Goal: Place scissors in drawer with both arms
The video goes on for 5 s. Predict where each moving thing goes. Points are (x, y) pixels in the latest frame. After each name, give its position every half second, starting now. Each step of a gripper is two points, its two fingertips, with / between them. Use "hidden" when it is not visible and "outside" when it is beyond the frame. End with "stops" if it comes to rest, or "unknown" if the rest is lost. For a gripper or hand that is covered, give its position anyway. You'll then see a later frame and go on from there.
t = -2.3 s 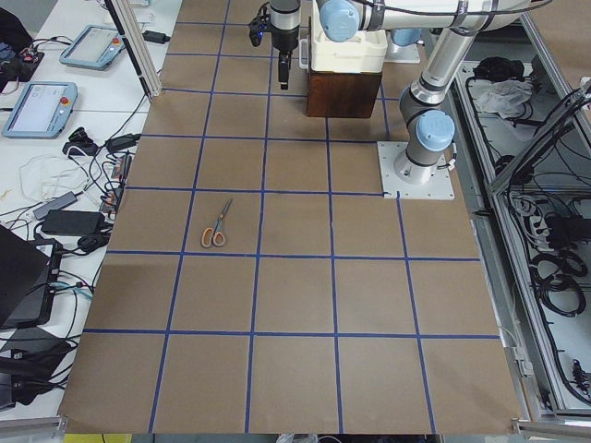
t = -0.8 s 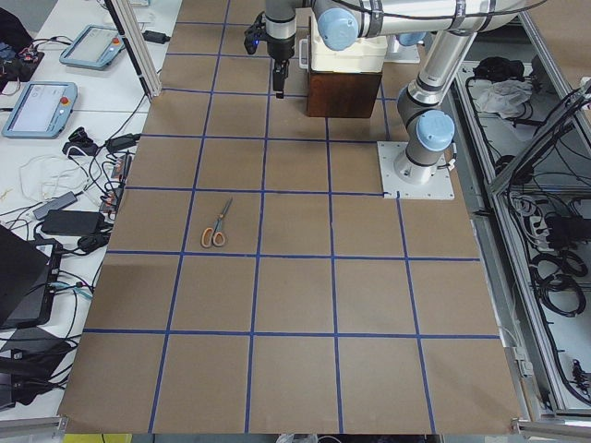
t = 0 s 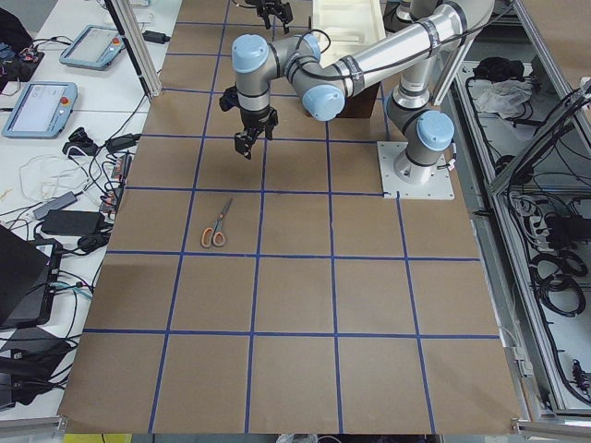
orange-handled scissors: (217, 227) (217, 227) (217, 227) (217, 227) (217, 227) (217, 227) (216, 227) (216, 227) (216, 217) (217, 205) (219, 195)
robot's left gripper: (250, 158)/(268, 140) (229, 185)/(254, 174) (216, 206)/(243, 202) (207, 214)/(234, 216) (202, 220)/(226, 223) (201, 218)/(225, 222) (202, 218)/(225, 222) (204, 221)/(223, 224) (209, 222)/(217, 223) (210, 212)/(218, 213) (219, 183)/(228, 184)
robot's right gripper: (287, 35)/(270, 32) (294, 39)/(275, 39) (299, 45)/(279, 48) (298, 50)/(277, 54) (299, 51)/(279, 55) (301, 52)/(281, 58) (302, 53)/(283, 59) (303, 52)/(284, 59) (303, 53)/(284, 60) stops

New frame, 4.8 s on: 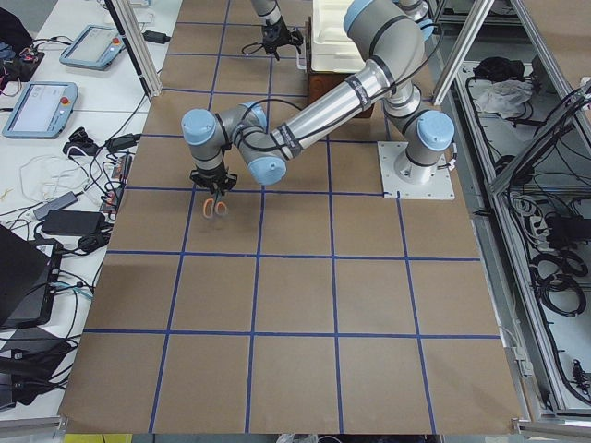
orange-handled scissors: (217, 198) (221, 190) (225, 181) (228, 174) (228, 175) (228, 175) (228, 173) (228, 170) (231, 153) (238, 111) (249, 78)
wooden drawer with white handle: (327, 60) (319, 60) (312, 60) (304, 60) (293, 60) (287, 60) stops
robot's left gripper: (214, 195)/(223, 195) (223, 174)/(232, 174) (226, 170)/(235, 170) (226, 170)/(235, 171) (226, 171)/(235, 171) (227, 171)/(235, 172) (227, 171)/(235, 172) (227, 171)/(235, 172) (227, 151)/(236, 152) (233, 111)/(241, 112) (245, 75)/(253, 76)
robot's right gripper: (300, 56)/(280, 62) (296, 57)/(276, 62) (288, 57)/(268, 61) (277, 56)/(256, 59) (266, 57)/(246, 58) (259, 57)/(238, 56) (257, 57)/(236, 56) (253, 37)/(232, 33) outside outside outside

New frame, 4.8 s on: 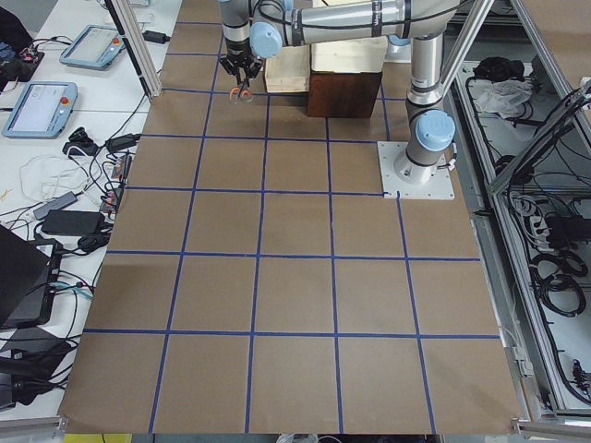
orange-handled scissors: (243, 88) (257, 64) (270, 59) (278, 59) (283, 62) (284, 67) stops
robot's left gripper: (240, 87)/(248, 88) (253, 64)/(261, 65) (267, 56)/(274, 56) (278, 57)/(285, 57) (282, 58)/(289, 59) (282, 59)/(290, 60) (274, 55)/(295, 57) (263, 48)/(286, 44) (247, 56)/(261, 42) (243, 78)/(248, 61) (253, 90)/(254, 71)

